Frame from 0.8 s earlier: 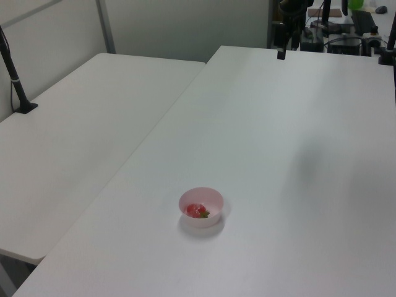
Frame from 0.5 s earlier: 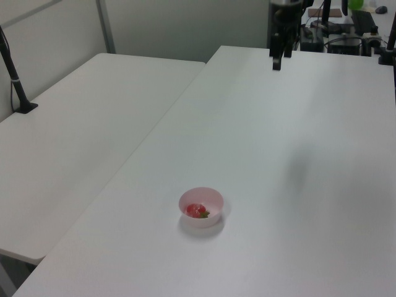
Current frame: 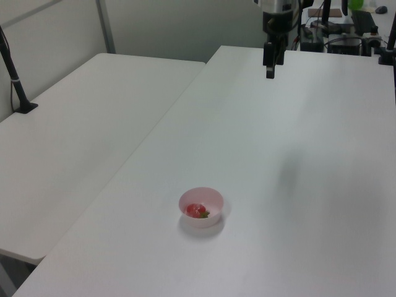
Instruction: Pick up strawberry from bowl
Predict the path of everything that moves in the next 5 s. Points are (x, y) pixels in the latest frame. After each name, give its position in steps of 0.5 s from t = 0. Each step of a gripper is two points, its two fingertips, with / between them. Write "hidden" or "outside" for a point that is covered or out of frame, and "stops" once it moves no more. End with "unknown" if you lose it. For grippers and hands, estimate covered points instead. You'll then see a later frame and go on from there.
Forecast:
red strawberry: (197, 211) (197, 211) (197, 211) (197, 211) (197, 211) (198, 208) (196, 204) (223, 171) (264, 138) (316, 136) (329, 144)
gripper: (280, 66)/(271, 79) (238, 109)/(233, 125) (209, 157)/(204, 177) (204, 181)/(196, 201) (206, 195)/(200, 212) (207, 204)/(200, 220) (202, 205)/(198, 214) (198, 172)/(194, 179) (272, 136)/(273, 142) (329, 137)/(332, 142) (338, 140)/(341, 144)

